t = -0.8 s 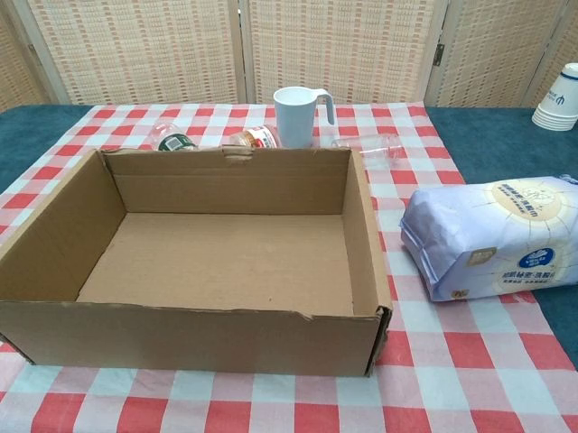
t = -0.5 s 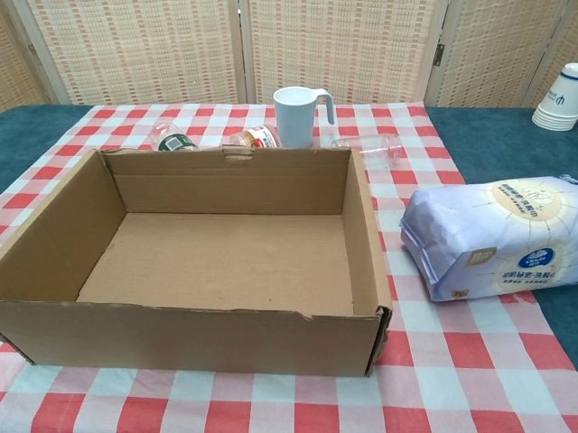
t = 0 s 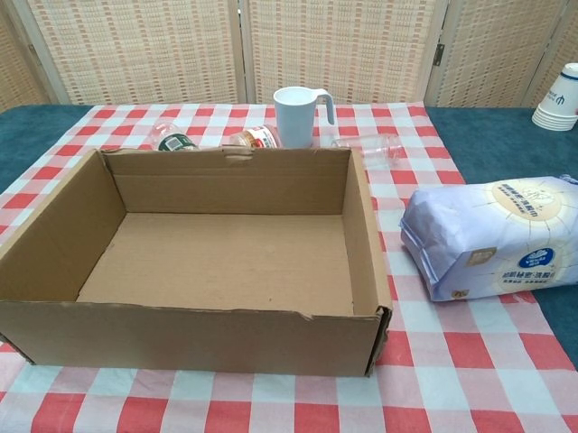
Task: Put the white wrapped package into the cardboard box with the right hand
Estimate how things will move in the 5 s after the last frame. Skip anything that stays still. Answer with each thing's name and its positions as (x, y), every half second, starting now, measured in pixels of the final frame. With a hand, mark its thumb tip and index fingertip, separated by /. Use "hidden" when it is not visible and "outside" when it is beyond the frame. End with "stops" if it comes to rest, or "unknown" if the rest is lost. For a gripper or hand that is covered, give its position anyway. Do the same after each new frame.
white wrapped tissue package: (509, 237) (509, 237) (509, 237) (509, 237) (511, 234) (515, 217) (483, 148) (344, 126) (185, 191) (175, 225) (166, 247)
right robot hand: outside (573, 234)/(485, 125) (549, 244)/(466, 147) (531, 263)/(452, 174) (524, 264)/(454, 184) (524, 248)/(461, 171) (489, 185)/(423, 95) (350, 163)/(277, 65) (201, 220)/(125, 130) (211, 219)/(137, 125) (343, 166)/(282, 49)

